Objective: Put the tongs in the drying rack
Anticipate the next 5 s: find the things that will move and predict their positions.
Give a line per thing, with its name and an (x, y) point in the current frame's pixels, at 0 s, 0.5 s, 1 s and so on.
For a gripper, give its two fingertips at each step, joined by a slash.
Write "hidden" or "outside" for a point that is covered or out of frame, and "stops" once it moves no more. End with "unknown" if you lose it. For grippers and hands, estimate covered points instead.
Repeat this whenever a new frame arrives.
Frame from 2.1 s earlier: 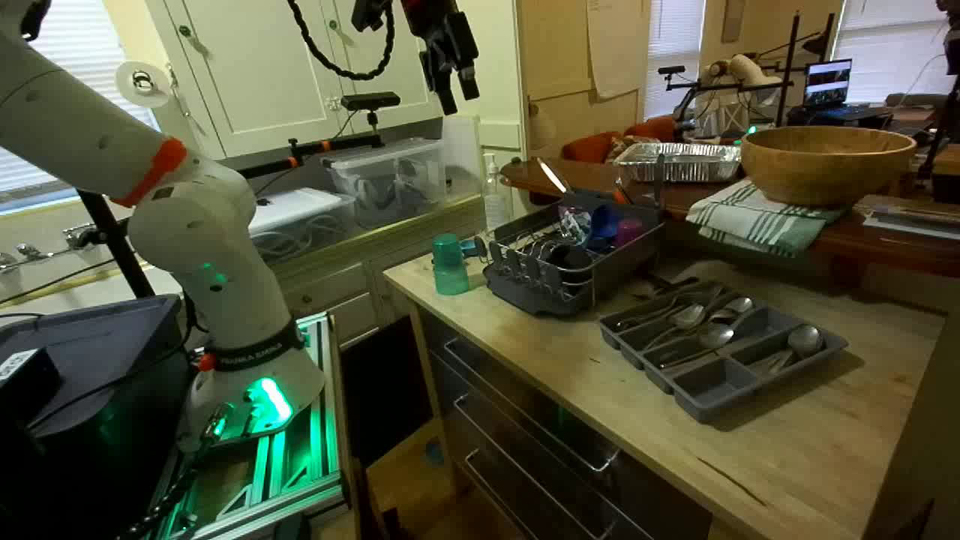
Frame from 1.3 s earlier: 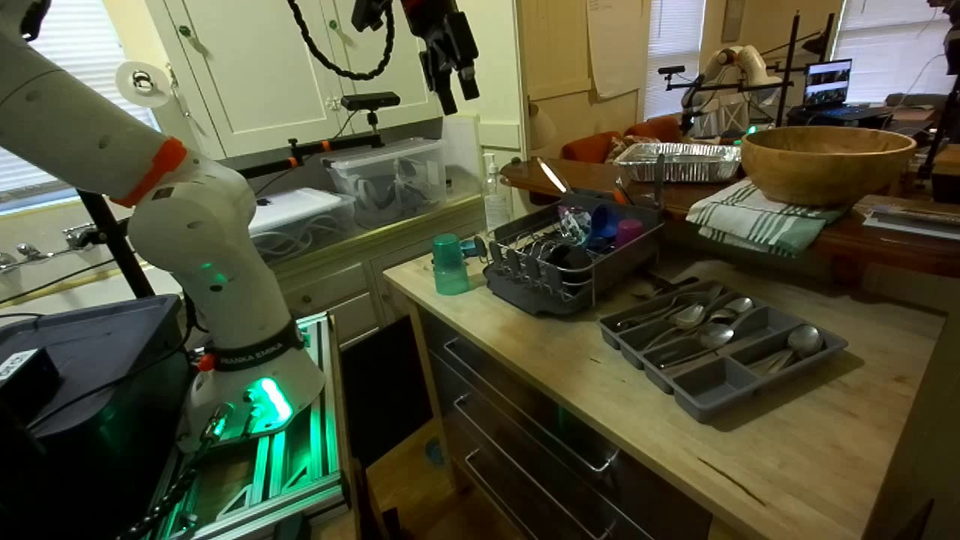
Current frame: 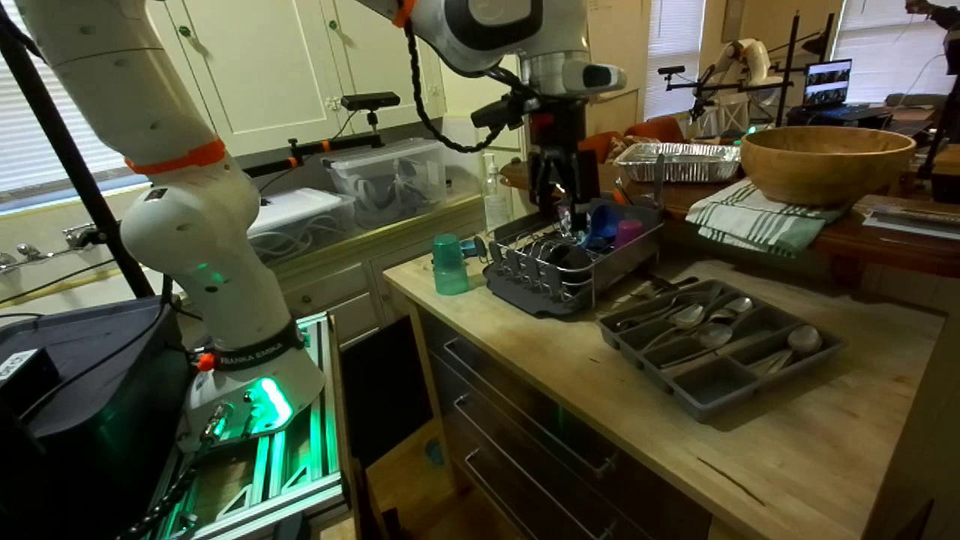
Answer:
gripper: (578, 229)/(547, 221) (590, 235)/(558, 227) (644, 257)/(611, 242) (692, 286)/(660, 265) (700, 286)/(667, 265) (702, 299)/(669, 276) (709, 327)/(676, 301) (713, 323)/(676, 297) (711, 322)/(673, 297) (707, 329)/(670, 300) (687, 327)/(665, 305)

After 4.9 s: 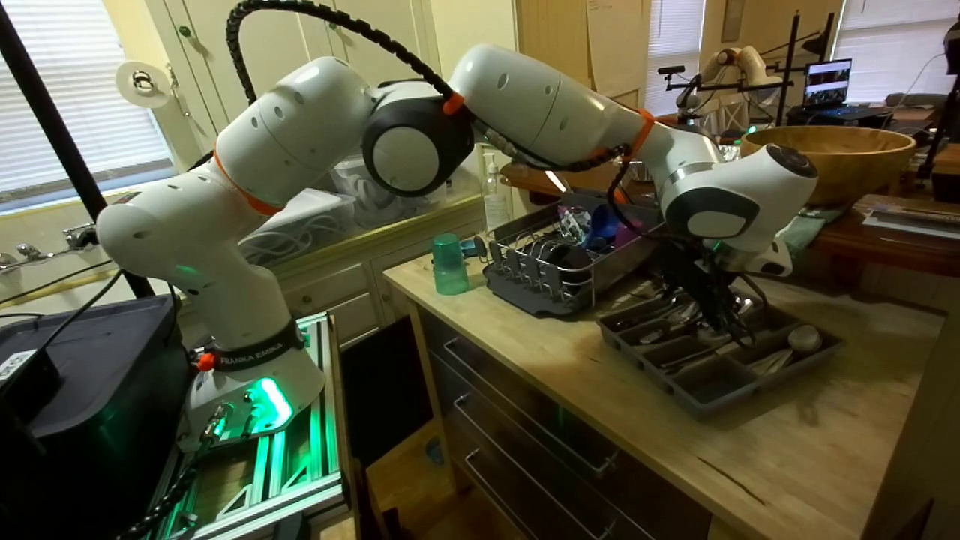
metal tongs with black tips: (660, 289) (660, 289) (666, 285) (679, 275) (680, 256) (657, 233) (643, 213) (640, 200) (638, 184) (636, 168) (634, 162)
gripper: (693, 329)/(665, 302) (676, 322)/(668, 314) (684, 312)/(680, 307) (716, 284)/(711, 280) (722, 245)/(717, 242) (685, 198)/(680, 196) (675, 190)/(670, 188) (667, 173)/(662, 171) (685, 144)/(679, 143) (672, 97)/(666, 97) (626, 94)/(620, 95)

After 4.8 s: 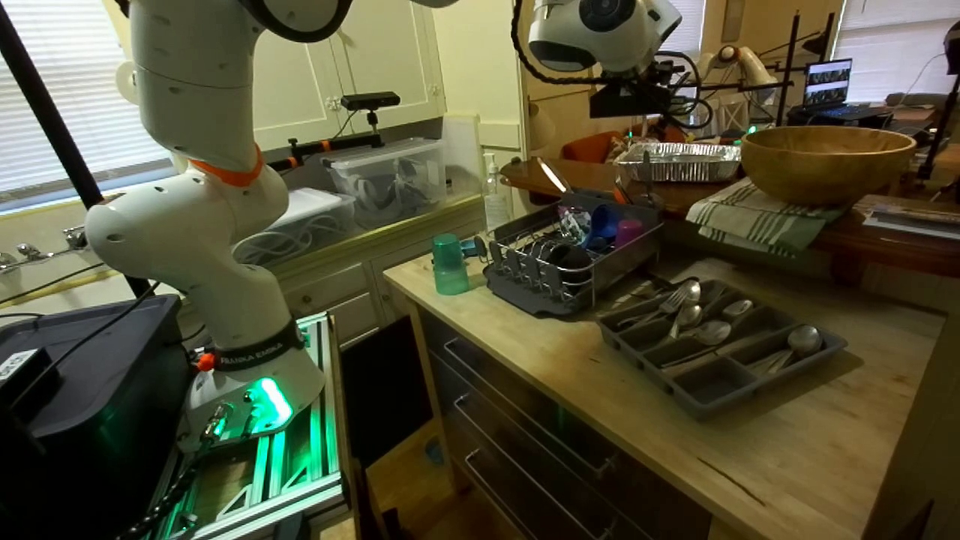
metal tongs with black tips: (634, 159) (634, 165) (633, 171) (633, 167) (632, 164) (631, 164) (632, 167) (632, 170) (631, 175) stops
gripper: (643, 90)/(637, 90) (608, 113)/(603, 114) (607, 125)/(602, 125) (617, 130)/(612, 131) (618, 125)/(614, 126) (617, 138)/(612, 138) (621, 142)/(617, 142) (632, 143)/(627, 143) (638, 148)/(633, 148) (643, 154)/(638, 154) (649, 167)/(644, 167)

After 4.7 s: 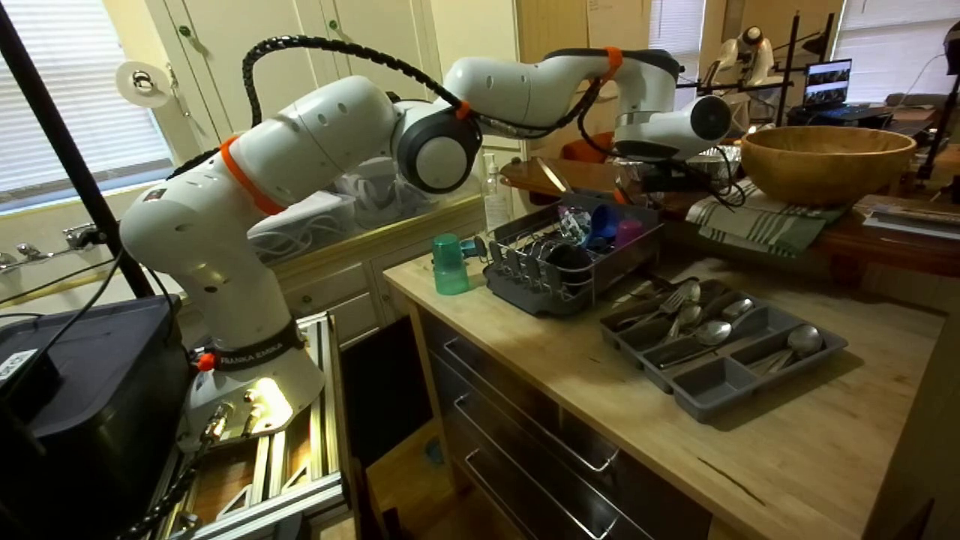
metal tongs with black tips: (629, 183) (629, 182) (629, 182) (630, 182) (629, 185) (632, 190) (633, 192) (633, 192) (634, 193) (639, 198) (642, 199)
gripper: (650, 160)/(645, 160) (648, 168)/(644, 168) (652, 161)/(647, 161) (633, 149)/(628, 149) (629, 156)/(624, 156) (639, 157)/(634, 157) (640, 154)/(635, 154) (650, 153)/(645, 153) (655, 142)/(650, 142) (656, 162)/(651, 162) (660, 165)/(650, 164)

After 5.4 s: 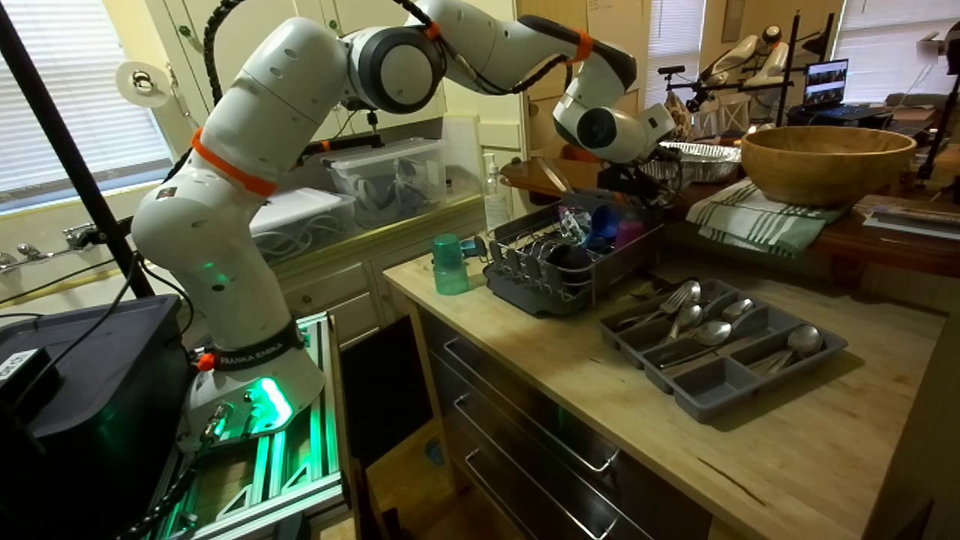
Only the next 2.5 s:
gripper: (672, 159)/(645, 155) (678, 144)/(642, 140) (662, 156)/(626, 152) (654, 156)/(617, 154) (654, 168)/(617, 165) (638, 169)/(604, 169)

